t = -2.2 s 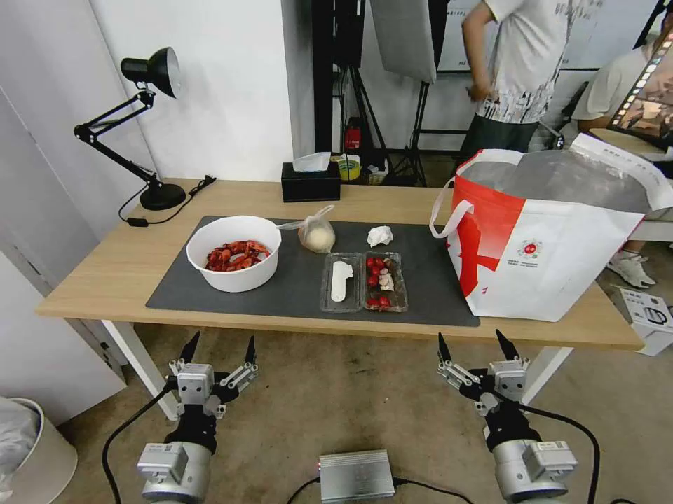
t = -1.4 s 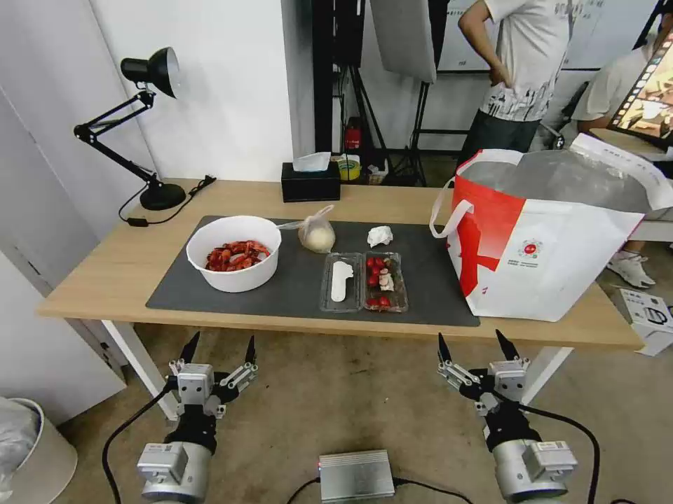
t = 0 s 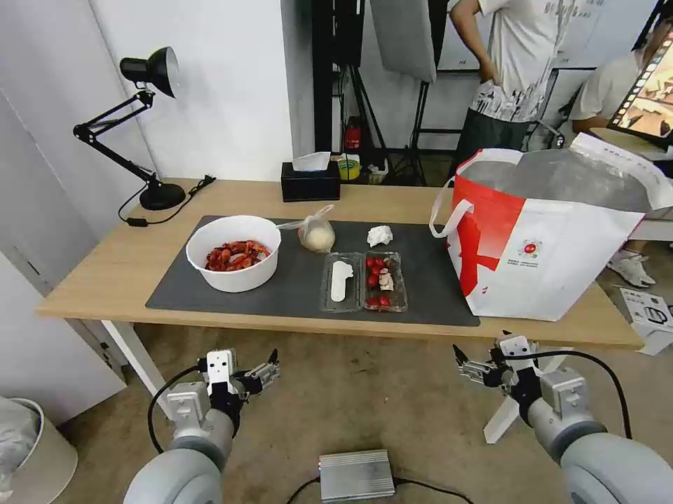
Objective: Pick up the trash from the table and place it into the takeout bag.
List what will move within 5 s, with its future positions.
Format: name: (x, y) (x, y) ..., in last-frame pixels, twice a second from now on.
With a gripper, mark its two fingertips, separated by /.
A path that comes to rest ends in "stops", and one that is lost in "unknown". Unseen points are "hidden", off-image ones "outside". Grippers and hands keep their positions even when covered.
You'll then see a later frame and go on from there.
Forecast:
robot's left gripper: (228, 356)/(276, 350) (227, 350)/(277, 344) (243, 341)/(288, 332) (282, 334)/(316, 311) (311, 325)/(338, 294) (326, 321)/(352, 288) (344, 322)/(371, 288) (355, 321)/(381, 286) (356, 314)/(382, 280) stops
robot's right gripper: (506, 334)/(455, 348) (503, 328)/(453, 342) (492, 308)/(443, 323) (490, 301)/(441, 315) (491, 303)/(442, 316) (491, 306)/(442, 319) (495, 311)/(445, 323) (498, 310)/(448, 322) stops

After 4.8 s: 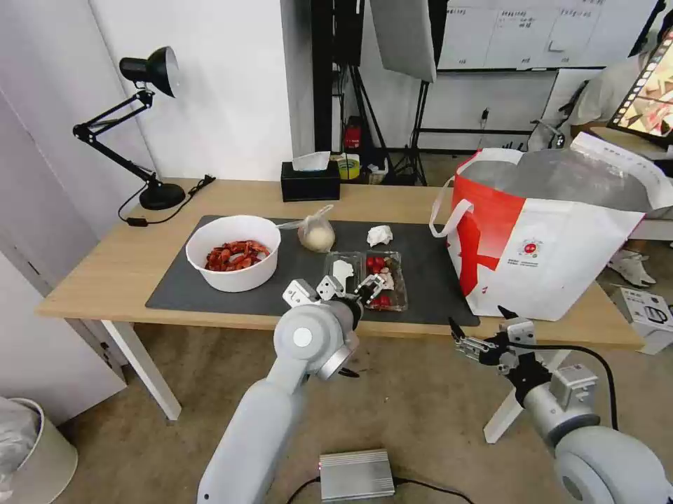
clear plastic clamshell box with cherry tomatoes: (364, 282) (364, 282) (364, 282) (364, 282) (364, 279) (365, 274) (372, 273) (379, 274) (381, 274) stops
robot's left gripper: (356, 312)/(383, 279) (357, 315)/(384, 282) (357, 315)/(384, 282) (355, 313)/(382, 280) (352, 311)/(378, 278) (347, 301)/(372, 266) (348, 287)/(371, 252) (355, 275)/(377, 239) (369, 276)/(393, 240) (375, 282)/(403, 250) (383, 259)/(405, 249)

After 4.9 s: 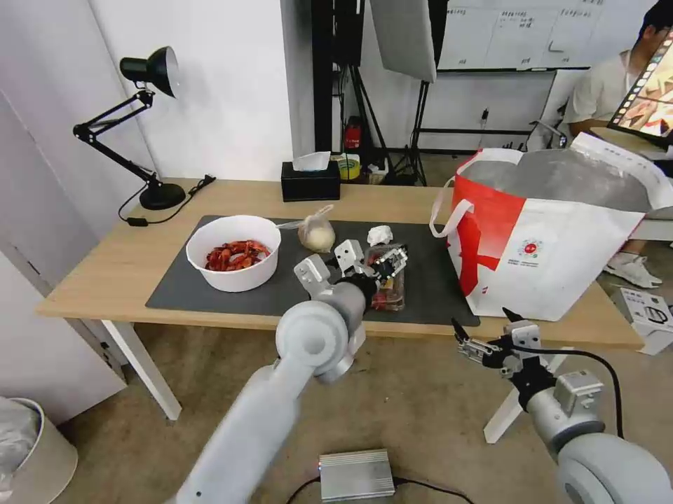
robot's left gripper: (381, 264)/(406, 246) (401, 259)/(406, 258) (400, 273)/(400, 273) (393, 276)/(393, 276) (388, 286)/(388, 287) (391, 287)/(391, 287) (395, 289)/(395, 289) (392, 284)/(393, 284) stops
robot's right gripper: (505, 311)/(453, 322) (505, 315)/(453, 324) (507, 314)/(455, 324) (501, 309)/(452, 315) (489, 298)/(448, 292) (470, 285)/(440, 269) (455, 283)/(431, 263) (437, 281)/(411, 260) (422, 280)/(394, 259) (414, 275)/(386, 254) (409, 271)/(380, 250)

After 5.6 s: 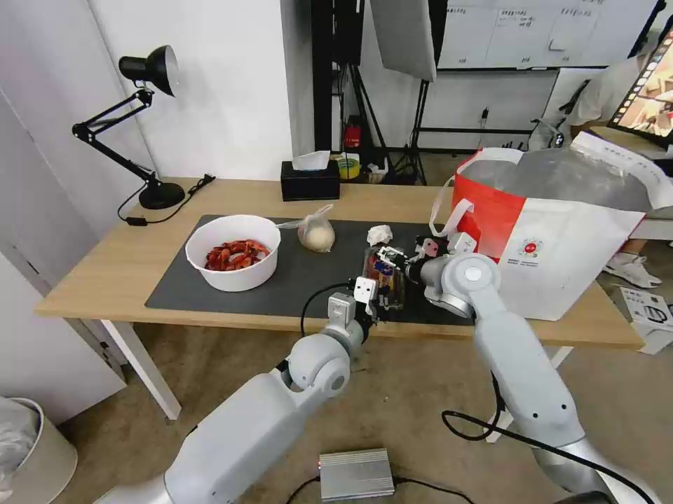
clear plastic clamshell box with cherry tomatoes: (384, 278) (383, 278) (382, 278) (376, 278) (376, 278) (382, 277) (381, 277) (381, 272) (388, 261) (406, 249) (439, 217)
robot's left gripper: (388, 287)/(388, 287) (388, 286)/(388, 286) (390, 287)/(390, 287) (390, 285)/(391, 285) (390, 284)/(390, 284) (377, 279)/(377, 279) (350, 287)/(350, 287) (323, 289)/(327, 290) (303, 292)/(332, 296) (293, 293)/(336, 299) (297, 298)/(339, 303)
robot's right gripper: (404, 276)/(375, 254) (400, 278)/(371, 257) (395, 277)/(373, 260) (387, 271)/(380, 266) (386, 268)/(386, 268) (392, 266)/(391, 266) (391, 266)/(391, 266) (391, 261)/(391, 261) (396, 244)/(396, 244) (416, 235)/(416, 235) (437, 198)/(437, 198)

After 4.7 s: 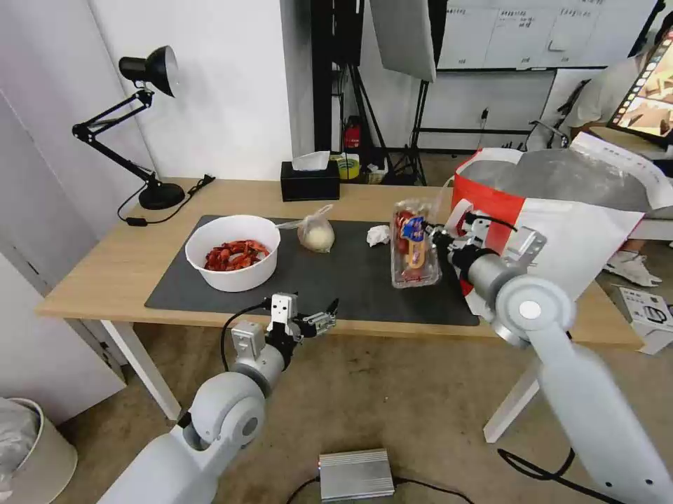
clear plastic clamshell box with cherry tomatoes: (415, 244) (455, 199) (495, 154) (527, 129) (544, 133) (529, 155) hidden hidden hidden hidden hidden
robot's left gripper: (296, 295)/(338, 301) (299, 299)/(342, 305) (302, 301)/(344, 307) (303, 303)/(345, 309) (307, 304)/(349, 310) (305, 304)/(347, 310) (306, 304)/(348, 310) (306, 305)/(348, 310) (307, 306)/(349, 311) (298, 299)/(341, 304) (280, 297)/(324, 304)
robot's right gripper: (425, 220)/(425, 220) (454, 176)/(453, 176) (519, 118)/(519, 118) (570, 97)/(570, 97) (572, 117)/(572, 117) (558, 129)/(555, 127) (568, 138)/(544, 120) (573, 148)/(536, 119) (543, 143)/(510, 118) (487, 192)/(447, 189) (478, 257)/(431, 268)

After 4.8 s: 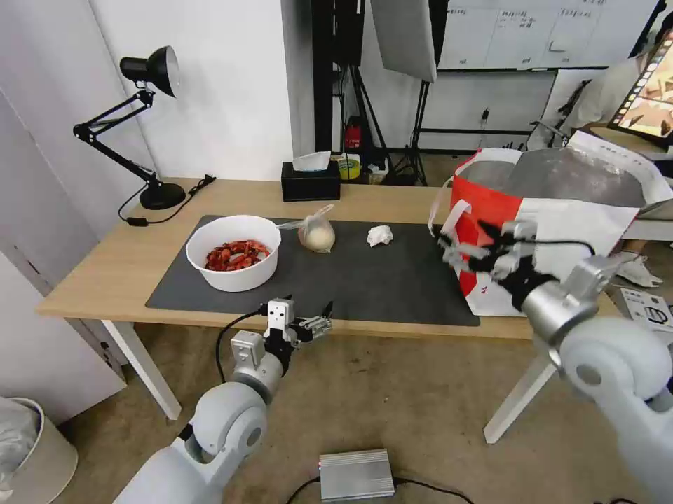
robot's left gripper: (286, 297)/(329, 304) (268, 302)/(311, 310) (251, 307)/(294, 315) (237, 310)/(282, 317) (231, 313)/(275, 320) (236, 315)/(280, 322) (239, 316)/(284, 322) (237, 323)/(281, 328) (234, 329)/(279, 334) stops
robot's right gripper: (476, 237)/(431, 246) (481, 289)/(435, 297) (472, 318)/(426, 327) (472, 324)/(427, 333) (471, 327)/(426, 336) (470, 313)/(425, 321) (456, 285)/(414, 292) (429, 253)/(392, 260) (407, 231)/(371, 233) (406, 226)/(370, 228) (403, 220)/(368, 223)

